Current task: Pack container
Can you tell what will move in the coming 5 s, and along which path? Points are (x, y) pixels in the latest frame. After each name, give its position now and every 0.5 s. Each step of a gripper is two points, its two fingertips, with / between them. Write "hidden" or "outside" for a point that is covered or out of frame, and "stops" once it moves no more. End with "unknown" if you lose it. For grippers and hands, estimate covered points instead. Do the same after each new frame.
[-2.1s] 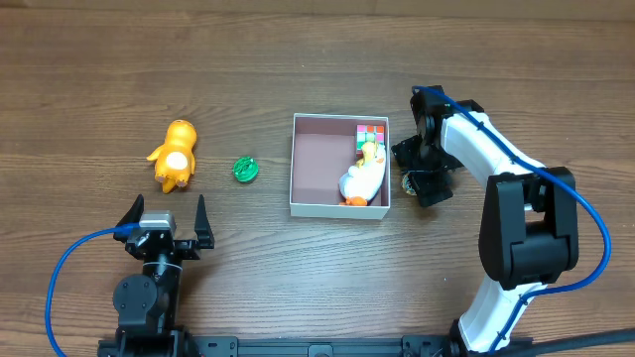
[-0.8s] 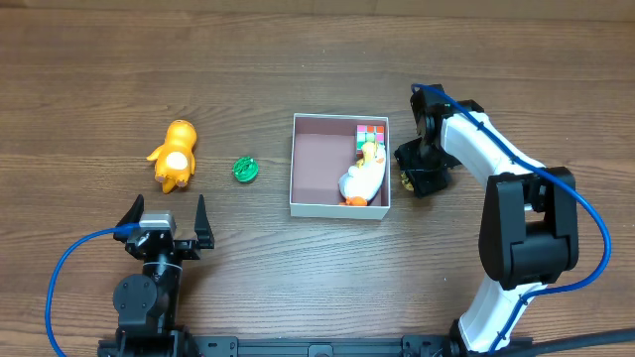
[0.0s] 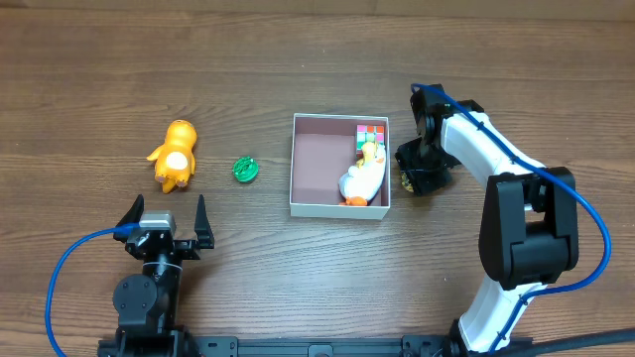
gold round spinning top: (413, 180) (419, 173) (420, 173) (423, 172) (428, 173) (429, 169) stops
robot's left gripper: (144, 198)/(199, 198) (144, 198)/(199, 198) (144, 198)/(199, 198) (144, 198)/(199, 198) (144, 198)/(199, 198) (144, 198)/(199, 198) (144, 198)/(199, 198) (144, 198)/(199, 198) (144, 198)/(199, 198) (143, 190)/(200, 192) (114, 175)/(186, 185)
robot's right gripper: (407, 174)/(418, 194) (411, 165)/(424, 183) (412, 165)/(426, 182) (414, 165)/(428, 182) (421, 162)/(438, 184) (424, 149)/(454, 181) (501, 68)/(532, 111) (607, 97)/(626, 148) (621, 101)/outside stops

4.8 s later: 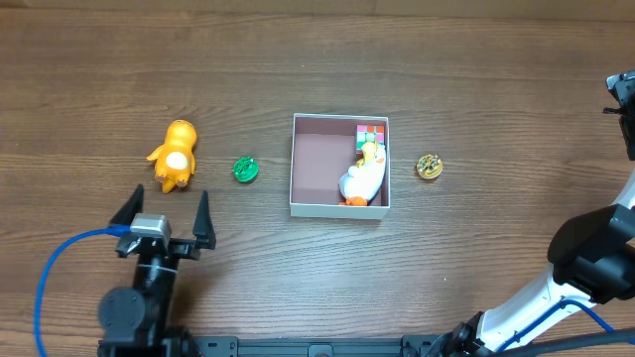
orange toy figure: (176, 156) (176, 156) (176, 156) (176, 156) (175, 156) (175, 155) (176, 154) (181, 153) (185, 130) (207, 90) (300, 105)
robot's left gripper: (140, 186)/(200, 192) (102, 116)/(177, 132) (115, 68)/(181, 85) (133, 131)/(187, 129) (133, 149)/(185, 148) (149, 164)/(196, 162) (155, 161)/(197, 157) (168, 161)/(187, 160) (170, 140)/(188, 138) (196, 92)/(215, 89) (298, 119)/(320, 117)
robot's right gripper: (620, 103)/outside (616, 102)/(632, 151) (607, 103)/(622, 153) stops

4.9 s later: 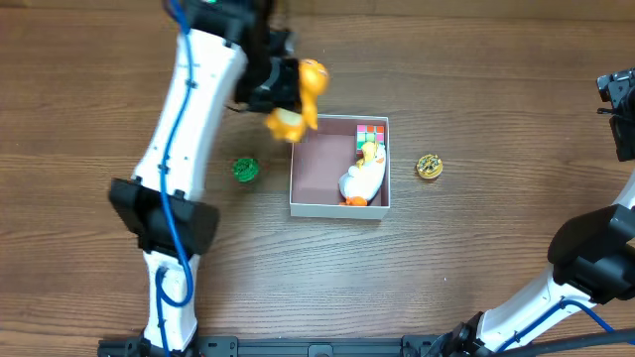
orange toy figure: (299, 101) (307, 121) (316, 140) (320, 153) (317, 157) (314, 160) (321, 171) (325, 177) stops
robot's left gripper: (284, 111)/(304, 110) (317, 138)/(341, 132) (308, 156)/(331, 149) (306, 160)/(331, 152) (301, 160)/(328, 152) (297, 165)/(323, 158) (294, 167)/(326, 158) (296, 164)/(329, 156) (329, 158)/(335, 158) (339, 157)/(339, 157) (343, 168)/(343, 168)

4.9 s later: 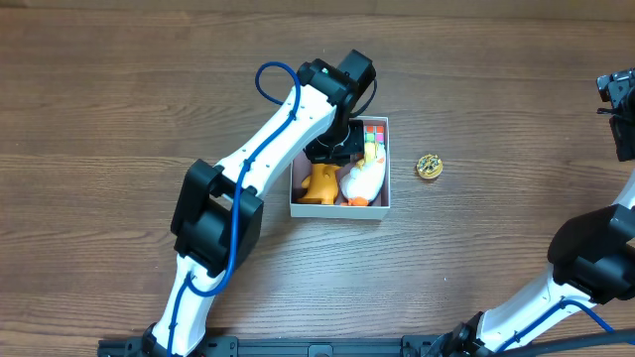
orange toy figure: (321, 177) (321, 177) (321, 177) (317, 176) (312, 176) (305, 177) stops
robot's left gripper: (343, 165)/(343, 165) (341, 171)/(341, 171) (338, 172)/(339, 172) (327, 174)/(328, 174) (320, 175)/(321, 175) (313, 176)/(317, 176) (318, 175)/(320, 175) (329, 137)/(331, 137) (224, 85)/(277, 78) (183, 109)/(241, 113) (201, 136)/(250, 144)

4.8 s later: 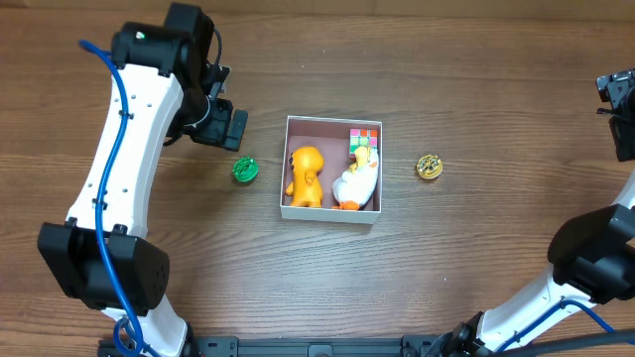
robot's left gripper: (185, 136)/(237, 146) (214, 161)/(259, 165) (217, 161)/(261, 166) (221, 170)/(263, 174) (220, 166)/(262, 171) (224, 166)/(267, 174) (224, 166)/(267, 174) (224, 171)/(267, 179) (227, 173)/(264, 180) (232, 170)/(259, 174) (233, 161)/(260, 165)

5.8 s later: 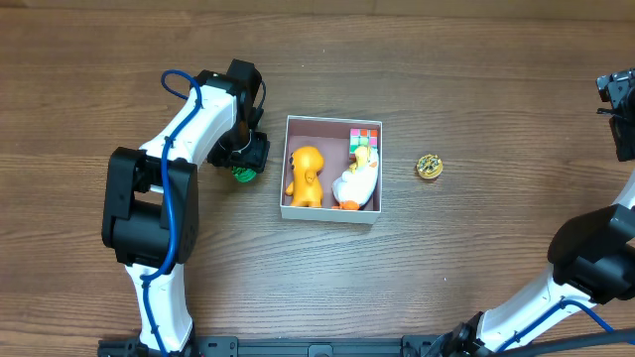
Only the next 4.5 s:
green round spinning top: (243, 170) (243, 170) (243, 169) (244, 169) (245, 163) (247, 149) (250, 136) (257, 120) (279, 107) hidden
robot's left gripper: (230, 167)/(258, 171) (230, 167)/(258, 172) (230, 168)/(259, 173) (230, 168)/(260, 173) (232, 171)/(260, 175) (237, 172)/(258, 175) (241, 137)/(263, 140) (246, 117)/(268, 121) (291, 111)/(313, 117) (312, 118)/(335, 127)

